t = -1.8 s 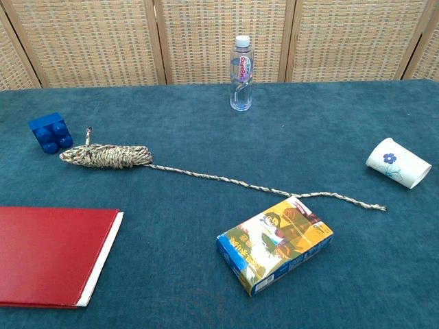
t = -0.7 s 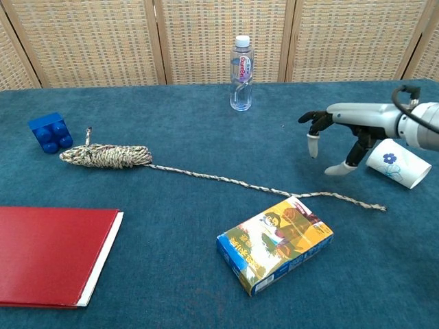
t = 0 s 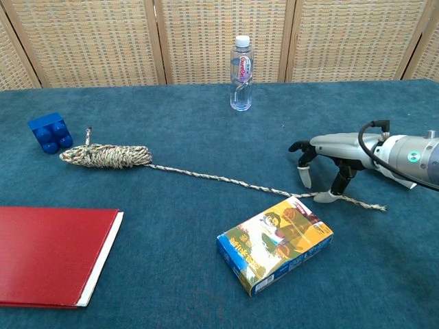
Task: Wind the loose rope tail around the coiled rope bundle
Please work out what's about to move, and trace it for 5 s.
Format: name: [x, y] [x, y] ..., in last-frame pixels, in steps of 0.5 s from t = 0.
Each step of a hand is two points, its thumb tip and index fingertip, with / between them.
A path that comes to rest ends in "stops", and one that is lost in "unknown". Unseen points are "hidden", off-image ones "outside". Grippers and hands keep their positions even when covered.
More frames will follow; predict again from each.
coiled rope bundle with tail: [123, 158] [123, 158] [123, 158] [123, 158] [124, 158] [125, 158] [126, 159] [126, 159] [126, 159] [123, 161] [139, 132]
left robot hand: outside outside outside outside outside outside [45, 171]/[86, 113] [84, 172]/[115, 135] [91, 171]/[113, 145] [93, 170]/[106, 152] [112, 143]/[123, 123]
right robot hand: [315, 199]/[309, 187] [319, 200]/[313, 191] [316, 197]/[313, 192] [315, 196]/[314, 192] [318, 192]/[317, 187] [328, 177]/[328, 171] [328, 180]/[327, 174] [330, 178]/[329, 173] [333, 175]/[331, 170] [333, 174]/[332, 169] [335, 159]/[335, 153]

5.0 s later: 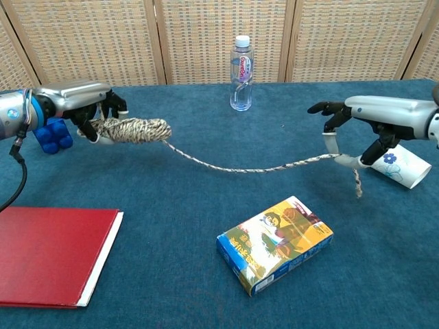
coiled rope bundle with tail: [139, 132] [194, 95] [248, 114] [274, 125] [279, 143] [284, 152] [278, 125] [274, 75] [265, 47] [252, 47] [252, 70]
left robot hand: [112, 143]/[123, 123] [169, 107]/[176, 84] [223, 127]/[232, 105] [254, 138]/[264, 114] [258, 154]/[270, 130] [257, 164]/[274, 138] [249, 143]/[261, 113] [249, 97]/[254, 66] [244, 69]/[243, 40] [234, 67]/[231, 41] [233, 88]/[232, 62]
right robot hand: [335, 159]/[335, 153] [327, 119]/[325, 112] [307, 30]/[306, 22] [276, 0]/[274, 0] [263, 0]/[261, 0] [307, 0]/[308, 0] [357, 16]/[359, 8] [345, 58]/[347, 52] [332, 82]/[333, 76] [323, 89]/[323, 83] [307, 82]/[308, 75]

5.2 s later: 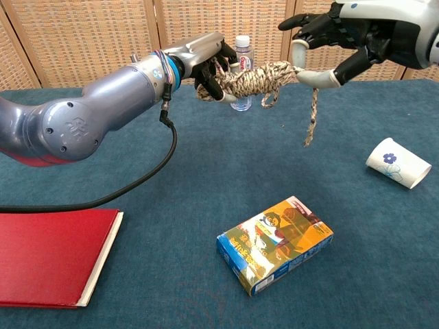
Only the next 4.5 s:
coiled rope bundle with tail: [255, 82] [257, 107] [254, 125] [253, 130] [258, 118] [262, 93] [263, 70] [268, 59] [271, 55] [272, 43]
left robot hand: [236, 99]/[235, 74] [236, 120]/[244, 96] [233, 135]/[246, 112] [230, 141]/[244, 117] [235, 132]/[246, 106] [241, 111]/[246, 83] [245, 89]/[243, 61] [250, 78]/[247, 50] [254, 73]/[248, 46] [254, 63]/[249, 34]
right robot hand: [298, 76]/[299, 69] [275, 48]/[276, 41] [276, 34]/[278, 27] [296, 39]/[297, 33] [313, 60]/[314, 55] [316, 81]/[316, 76] [315, 95]/[315, 88] [311, 104]/[312, 97] [312, 110]/[308, 97] [324, 121]/[302, 81]

